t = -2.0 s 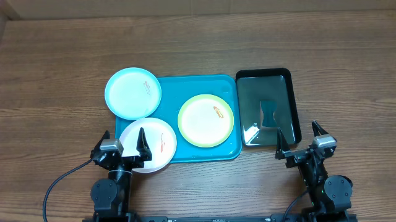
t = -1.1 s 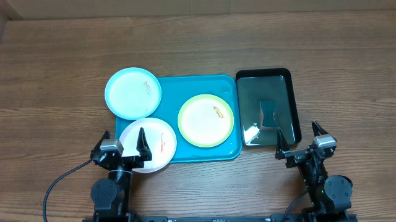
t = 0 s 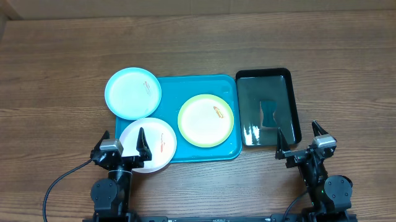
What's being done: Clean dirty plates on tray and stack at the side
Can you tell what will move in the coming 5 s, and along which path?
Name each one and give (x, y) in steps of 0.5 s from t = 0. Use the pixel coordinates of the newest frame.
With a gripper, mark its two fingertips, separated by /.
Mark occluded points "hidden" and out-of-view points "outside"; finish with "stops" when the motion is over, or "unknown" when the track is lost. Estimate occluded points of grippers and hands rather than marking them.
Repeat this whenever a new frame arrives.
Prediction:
robot's left gripper: (109, 132)/(140, 129) (109, 132)/(140, 129) (109, 132)/(140, 129) (109, 132)/(140, 129) (109, 132)/(140, 129) (109, 132)/(141, 129) (115, 130)/(146, 130) (118, 132)/(149, 132) (118, 129)/(149, 129) (126, 100)/(159, 101) (160, 111)/(166, 110)

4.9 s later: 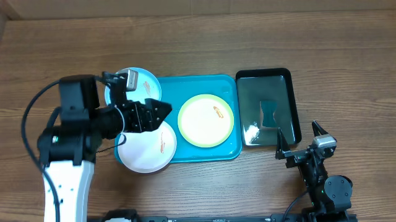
yellow-green plate: (205, 121) (205, 121) (205, 121) (205, 121) (205, 121) (205, 121) (205, 121) (205, 119) (201, 112) stops
robot's left gripper: (153, 108)/(171, 106) (166, 117)/(173, 116) (169, 119)/(178, 119) (171, 120)/(179, 119) (174, 121)/(182, 120) (177, 119)/(182, 119) (175, 120)/(180, 120) (177, 122)/(178, 122) (170, 109)/(176, 109) (171, 116)/(172, 116) (172, 113)/(177, 113)

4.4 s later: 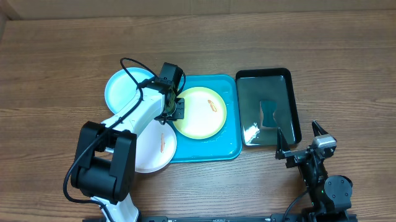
robot's right gripper: (279, 130)/(312, 123) (279, 130)/(312, 123) (279, 130)/(312, 123) (279, 130)/(312, 123) (278, 131)/(310, 123) (272, 134)/(301, 126) (286, 108)/(320, 108) (275, 99)/(298, 102) (267, 109)/(287, 112) (264, 115)/(280, 117) (264, 117)/(277, 118)

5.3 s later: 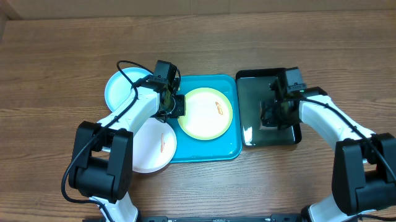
green sponge: (268, 114) (268, 114) (268, 115) (269, 116) (270, 117) (273, 113) (276, 110) (277, 110) (276, 110) (278, 105) (266, 102)
robot's right gripper: (262, 118)/(276, 118) (262, 117)/(275, 116) (263, 116)/(274, 116) (264, 116)/(274, 116) (273, 120)/(273, 120) (275, 112)/(276, 112) (276, 108)/(276, 108) (277, 109)/(277, 109) (275, 108)/(276, 108) (279, 113)/(279, 113) (248, 94)/(249, 94)

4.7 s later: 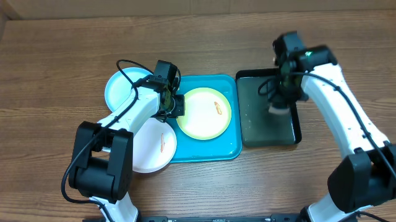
green sponge: (279, 102) (257, 103) (235, 104) (213, 105) (215, 105) (216, 105) (238, 102) (266, 99) (275, 109) (278, 115) (277, 115)
robot's right gripper: (278, 99)/(278, 99) (224, 97)/(225, 97) (217, 105)/(217, 105) (222, 103)/(222, 103) (223, 105)/(223, 105) (220, 108)/(220, 108) (202, 113)/(202, 113) (261, 96)/(261, 96) (277, 110)/(277, 110) (268, 115)/(287, 114) (295, 92)/(320, 98)

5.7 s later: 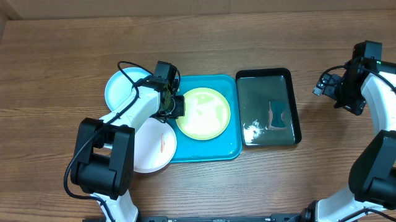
yellow-green plate: (203, 113) (202, 96) (229, 68) (262, 76) (275, 62) (277, 55) (264, 62) (251, 70) (211, 63) (103, 67) (51, 88)
robot's left gripper: (176, 115)/(176, 115) (175, 95)/(175, 95) (202, 67)/(202, 67) (234, 69)/(234, 69) (259, 59)/(259, 59) (262, 52)/(262, 52) (258, 54)/(259, 54) (229, 75)/(229, 75) (182, 67)/(182, 67) (76, 84)/(76, 84) (29, 116)/(29, 116)

